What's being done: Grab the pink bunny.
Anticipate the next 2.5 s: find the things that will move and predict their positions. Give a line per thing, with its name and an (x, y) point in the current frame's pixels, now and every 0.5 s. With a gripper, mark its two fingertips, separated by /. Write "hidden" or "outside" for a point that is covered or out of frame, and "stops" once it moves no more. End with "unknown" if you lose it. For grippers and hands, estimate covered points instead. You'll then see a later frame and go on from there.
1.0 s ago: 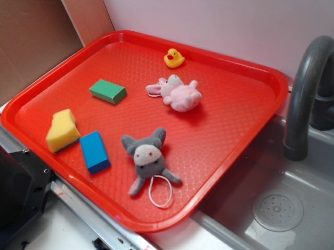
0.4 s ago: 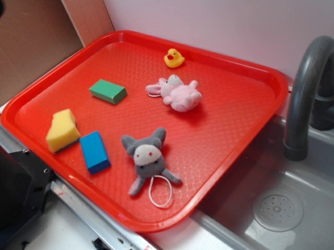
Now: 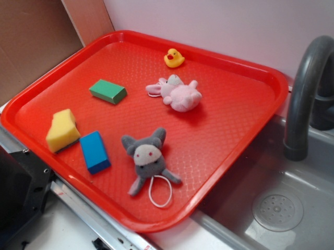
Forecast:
pink plush bunny: (177, 94) (177, 94) (177, 94) (179, 92) (171, 90) (100, 28)
robot's right gripper: outside (157, 7)/(139, 35) (188, 60)/(163, 85) (191, 90)/(165, 110) (174, 87)/(165, 104) (106, 22)/(112, 39)

